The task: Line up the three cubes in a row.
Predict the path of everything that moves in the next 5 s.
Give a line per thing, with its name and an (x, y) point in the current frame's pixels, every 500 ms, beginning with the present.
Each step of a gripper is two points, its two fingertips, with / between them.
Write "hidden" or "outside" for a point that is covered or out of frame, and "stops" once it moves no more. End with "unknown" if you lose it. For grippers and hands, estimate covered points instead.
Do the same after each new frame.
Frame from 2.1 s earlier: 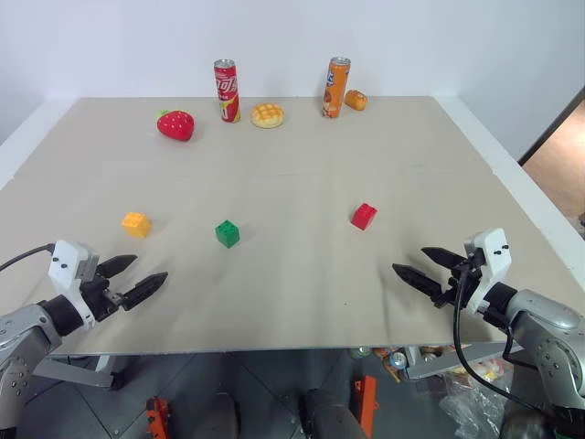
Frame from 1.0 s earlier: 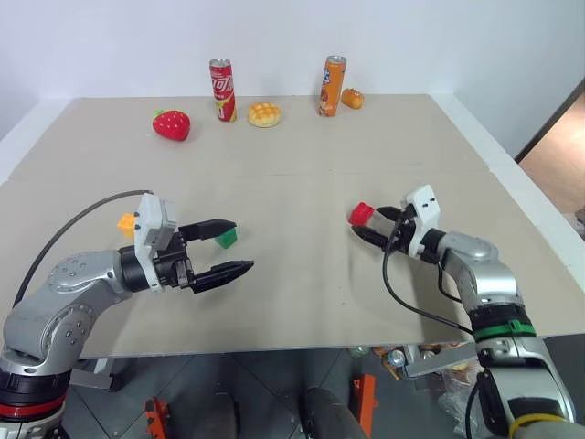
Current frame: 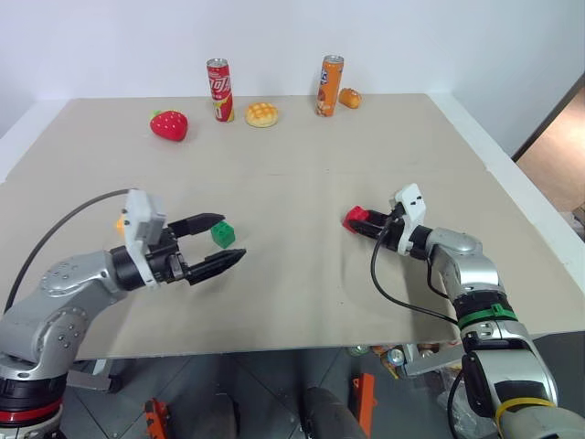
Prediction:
red cube: (356, 219) (342, 235) (329, 252) (317, 264) (311, 260) (309, 258) (310, 258) (312, 258) stops
left gripper: (225, 217)/(247, 251) (209, 218)/(228, 249) (200, 223)/(218, 251) (191, 228)/(208, 255) (183, 235)/(201, 261) (180, 238)/(197, 263) (176, 245)/(195, 269) (170, 259)/(194, 276) (180, 250)/(208, 264) (198, 231)/(225, 249) (210, 227)/(235, 243)
right gripper: (362, 212)/(347, 221) (346, 225)/(335, 240) (330, 241)/(324, 259) (316, 252)/(313, 273) (311, 248)/(308, 268) (308, 245)/(307, 269) (320, 245)/(323, 278) (330, 227)/(328, 258) (321, 207)/(309, 236) (326, 237)/(314, 269) (326, 230)/(314, 263)

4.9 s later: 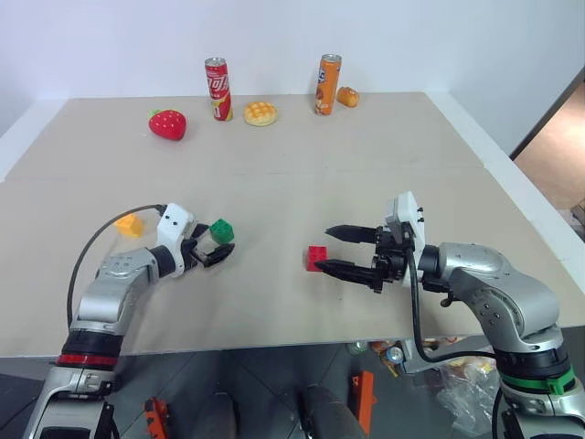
green cube: (221, 232) (223, 230) (239, 243) (248, 249) (258, 255) (263, 260) stops
left gripper: (209, 226)/(235, 244) (215, 230)/(236, 237) (233, 239)/(251, 251) (244, 243)/(260, 258) (255, 246)/(268, 265) (260, 249)/(270, 272) (252, 244)/(260, 272) (245, 239)/(250, 273) (176, 221)/(197, 237) (113, 223)/(149, 223) (120, 226)/(158, 227)
right gripper: (325, 230)/(314, 263) (327, 230)/(314, 262) (331, 233)/(317, 265) (343, 240)/(329, 273) (355, 247)/(342, 281) (362, 250)/(349, 283) (358, 240)/(346, 274) (355, 230)/(343, 264) (334, 234)/(324, 272) (313, 238)/(305, 279) (311, 237)/(303, 276)

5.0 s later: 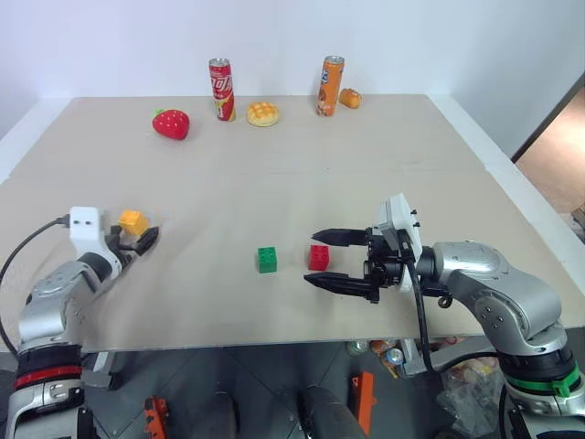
red cube: (318, 257) (319, 258) (322, 259) (323, 259) (323, 259) (320, 257) (317, 254) (304, 254) (299, 255) (310, 256) (313, 255)
green cube: (267, 260) (268, 260) (271, 260) (271, 260) (271, 261) (269, 259) (267, 256) (254, 258) (247, 261) (259, 258) (261, 257)
yellow cube: (133, 222) (145, 222) (179, 226) (228, 258) (228, 261) (226, 261) (224, 261) (210, 264) (202, 267) (214, 263) (217, 262)
left gripper: (120, 226)/(158, 227) (134, 224)/(163, 226) (172, 227)/(193, 230) (224, 252)/(235, 270) (225, 253)/(235, 273) (224, 253)/(233, 281) (223, 251)/(230, 289) (202, 255)/(207, 291) (160, 252)/(170, 276) (129, 217)/(155, 224) (124, 243)/(157, 241)
right gripper: (311, 237)/(303, 276) (317, 229)/(307, 268) (321, 221)/(309, 262) (350, 206)/(336, 242) (354, 219)/(339, 252) (354, 217)/(339, 251) (354, 215)/(338, 249) (347, 210)/(334, 246) (341, 209)/(331, 244) (355, 205)/(337, 231) (381, 198)/(349, 210)

